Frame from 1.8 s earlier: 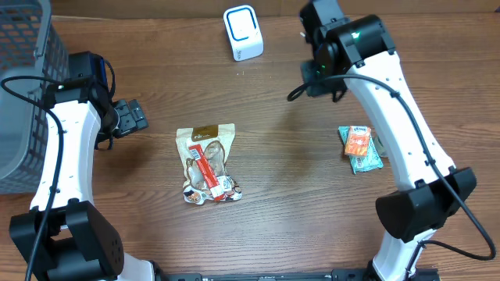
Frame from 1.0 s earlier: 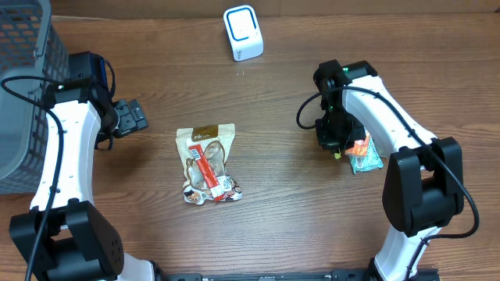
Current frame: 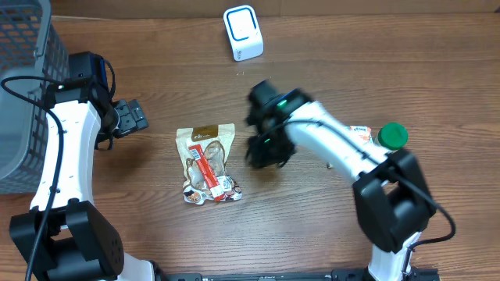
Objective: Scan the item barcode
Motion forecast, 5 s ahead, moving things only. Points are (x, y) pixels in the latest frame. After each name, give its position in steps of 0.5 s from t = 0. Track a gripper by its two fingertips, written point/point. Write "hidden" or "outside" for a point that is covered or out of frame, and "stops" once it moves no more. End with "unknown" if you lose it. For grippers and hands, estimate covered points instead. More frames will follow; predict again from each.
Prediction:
red stick packet: (206, 172) (206, 172) (206, 172) (206, 172) (208, 173) (210, 176) (212, 179) (212, 179) (212, 174) (215, 168) (226, 163)
robot's right gripper: (252, 168)/(264, 164) (221, 185)/(233, 176) (216, 185)/(230, 175) (213, 188)/(224, 180) (214, 191)/(222, 186) (211, 192)/(221, 187) (214, 194)/(222, 190) (214, 194)/(222, 190) (219, 191)/(219, 191) (224, 181)/(224, 181) (236, 173)/(236, 173)

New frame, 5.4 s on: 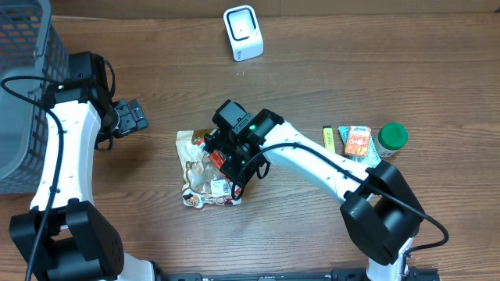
red stick packet: (223, 167) (215, 180) (217, 180) (227, 204) (231, 208) (234, 213) (237, 209) (231, 192) (230, 154) (238, 116) hidden
robot's right gripper: (232, 179)/(232, 179) (229, 191)/(229, 191) (233, 191)/(233, 191) (236, 203)/(241, 189) (255, 208)/(259, 194) (252, 212)/(254, 197) (259, 211)/(259, 211) (258, 201)/(258, 201) (253, 169)/(253, 169) (250, 85)/(250, 85) (272, 6)/(272, 6)

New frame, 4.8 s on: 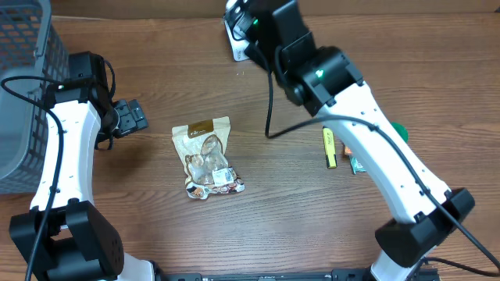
red stick packet: hidden hidden (255, 15) (264, 27) (275, 32) (287, 37) (294, 97) (298, 137) stops
beige snack pouch: (206, 158) (206, 158) (206, 158) (206, 158) (206, 158) (206, 158) (206, 158) (206, 158) (206, 158) (208, 157) (220, 151)
robot's right gripper: (264, 23)/(264, 23) (264, 4)/(264, 4) (274, 32)/(274, 32) (278, 38)/(278, 38) (281, 37)/(281, 37) (306, 54)/(306, 54) (304, 121)/(304, 121) (306, 145)/(317, 143) (252, 131)/(266, 129) (201, 136)/(225, 124) (243, 134)/(272, 133)

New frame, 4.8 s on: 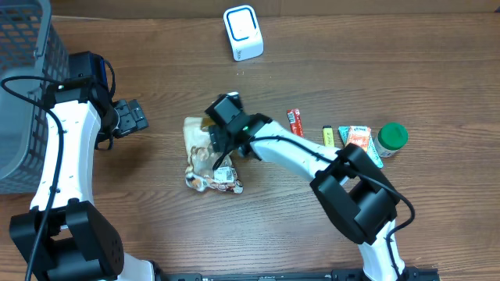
beige snack pouch: (212, 155) (232, 145) (233, 146) (235, 147) (235, 148) (238, 137) (241, 125) (237, 63) hidden (270, 2) (262, 4)
robot's right gripper: (218, 138)/(245, 130) (246, 144)/(275, 141) (253, 136)/(279, 129) (248, 150)/(267, 143) (253, 148)/(263, 145) (258, 140)/(263, 138) (267, 125)/(273, 122) (268, 93)/(274, 90) outside outside (277, 8)/(282, 7)

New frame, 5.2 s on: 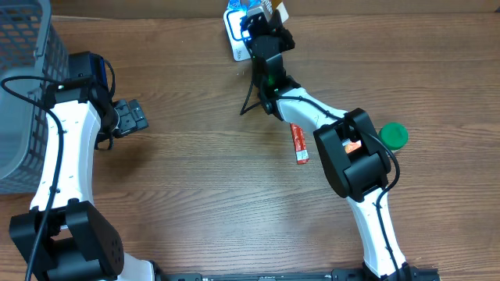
beige snack pouch: (256, 6) (249, 7) (242, 7) (245, 36) (279, 126) (298, 154) stops
robot's right gripper: (271, 16)/(275, 15) (253, 26)/(253, 26) (247, 31)/(247, 31) (264, 29)/(264, 29) (267, 119)/(300, 100) (271, 117)/(305, 99) (271, 117)/(305, 99) (272, 115)/(306, 97) (316, 100)/(365, 74) (401, 140)/(471, 113) (386, 157)/(441, 143)

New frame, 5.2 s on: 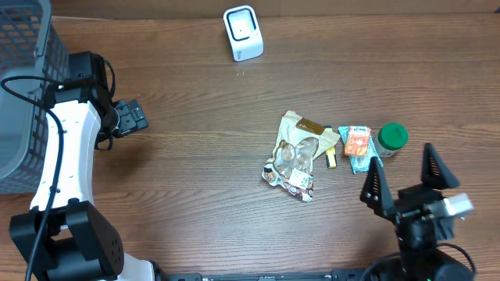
robot's left gripper: (100, 141)/(137, 125) (100, 141)/(137, 125) (100, 141)/(137, 125) (100, 141)/(137, 125) (93, 136)/(132, 118) (38, 155)/(91, 129) (51, 184)/(103, 159) (84, 210)/(127, 188) (74, 161)/(125, 155) (114, 162)/(154, 156) (119, 168)/(161, 163)
robot's right gripper: (374, 158)/(423, 144) (347, 158)/(384, 154) stops

